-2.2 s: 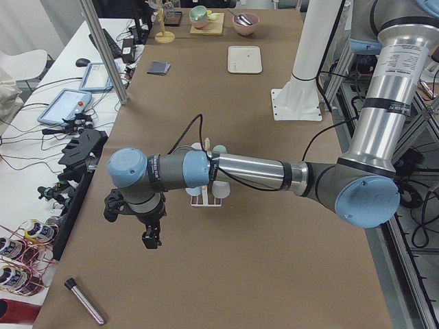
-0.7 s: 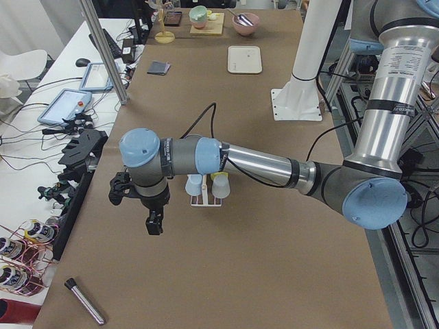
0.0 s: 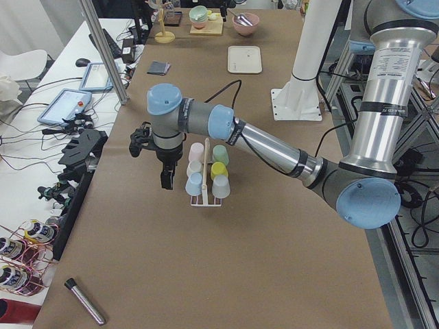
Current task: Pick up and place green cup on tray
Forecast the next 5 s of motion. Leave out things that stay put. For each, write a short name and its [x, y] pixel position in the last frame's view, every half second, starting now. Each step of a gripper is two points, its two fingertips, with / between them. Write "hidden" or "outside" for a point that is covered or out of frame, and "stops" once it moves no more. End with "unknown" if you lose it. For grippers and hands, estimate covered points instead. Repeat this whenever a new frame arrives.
robot's left gripper: [171, 187]/[175, 165] [187, 159]/[189, 141] [194, 149]/[196, 132] [204, 140]/[207, 124] [224, 130]/[224, 115] [237, 127]/[237, 113] [246, 132]/[246, 120] [254, 142]/[257, 132] [248, 148]/[257, 144] [238, 146]/[252, 151] [233, 143]/[248, 155]
robot's right gripper: [226, 23]/[227, 18] [229, 33]/[228, 27] [234, 40]/[232, 34] [238, 43]/[237, 36] [241, 44]/[240, 37] [242, 47]/[241, 40] [241, 51]/[242, 44] [241, 51]/[242, 45] stops

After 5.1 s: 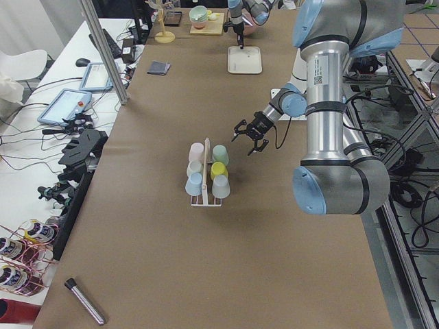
cream rectangular tray: [245, 60] [243, 60] [241, 61] [241, 61] [242, 61] [242, 60] [241, 58] [239, 58] [237, 59] [235, 59] [233, 66]
robot's left gripper: [232, 142]/[247, 155] [232, 142]/[244, 156] [232, 144]/[242, 157] [226, 136]/[234, 150] [224, 138]/[230, 152] [225, 144]/[231, 157] [225, 146]/[231, 160] [223, 149]/[229, 163] stops
robot's right gripper: [243, 50]/[243, 48] [244, 49]/[244, 49] [244, 49]/[244, 49] [244, 49]/[244, 49] [244, 48]/[244, 48] [242, 46]/[242, 45] [242, 42]/[242, 42] [241, 41]/[241, 41] [240, 40]/[240, 40] [236, 43]/[236, 42] [227, 49]/[227, 49]

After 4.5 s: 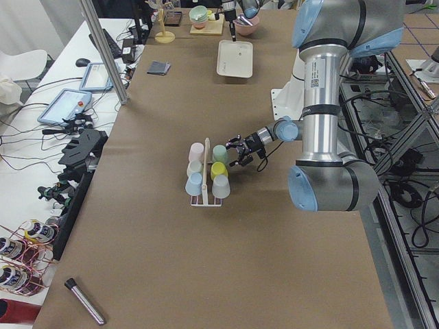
green cup: [220, 155] [220, 155] [220, 155] [220, 155] [220, 155] [220, 155] [219, 154] [218, 153] [217, 152] [216, 149] [215, 145]
cream rectangular tray: [235, 59] [232, 66] [230, 74] [229, 83] [228, 94] [227, 102] [227, 106] stops
robot's left gripper: [223, 151]/[229, 165] [222, 150]/[229, 164] [221, 150]/[228, 164] [219, 150]/[226, 164] [217, 152]/[224, 166] [217, 152]/[223, 164] [216, 151]/[222, 163] [216, 150]/[221, 161] [216, 149]/[221, 160] [214, 146]/[219, 157] [213, 141]/[218, 152]
robot's right gripper: [235, 43]/[235, 43] [226, 50]/[226, 49] [227, 57]/[227, 57] [226, 65]/[226, 65] [225, 75]/[225, 74] [227, 80]/[227, 80] [226, 82]/[226, 80] [224, 77]/[224, 75] [226, 66]/[225, 64] [231, 55]/[230, 53] [237, 43]/[234, 40]

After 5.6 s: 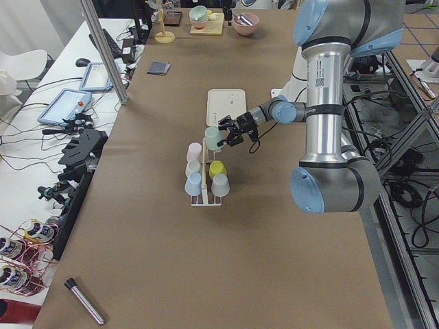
green cup: [213, 138] [214, 130] [214, 121] [219, 113] [222, 106] [222, 101] [221, 99] [221, 104] stops
robot's left gripper: [211, 134]/[217, 145] [212, 129]/[217, 140] [211, 116]/[216, 129] [214, 105]/[221, 115] [219, 102]/[226, 104] [219, 97]/[225, 95] [219, 99]/[224, 95] [219, 106]/[224, 101] stops
robot's right gripper: [231, 27]/[227, 22] [230, 15]/[226, 9] [230, 11]/[226, 5] [231, 12]/[228, 6] [229, 14]/[226, 9] [227, 13]/[225, 7] stops

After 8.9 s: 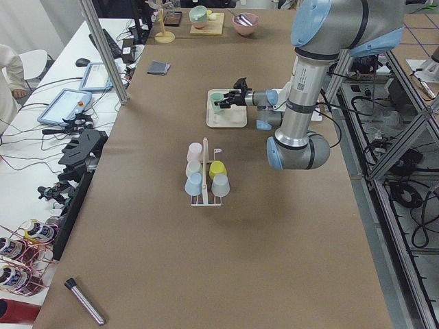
robot's left gripper: [216, 104]/[221, 97] [216, 106]/[222, 98] [216, 102]/[223, 92] [216, 96]/[223, 86] [207, 90]/[215, 81] [186, 92]/[196, 83] [164, 104]/[174, 91] [149, 127]/[158, 109] [138, 179]/[146, 157] [151, 206]/[156, 182] [162, 220]/[166, 196]

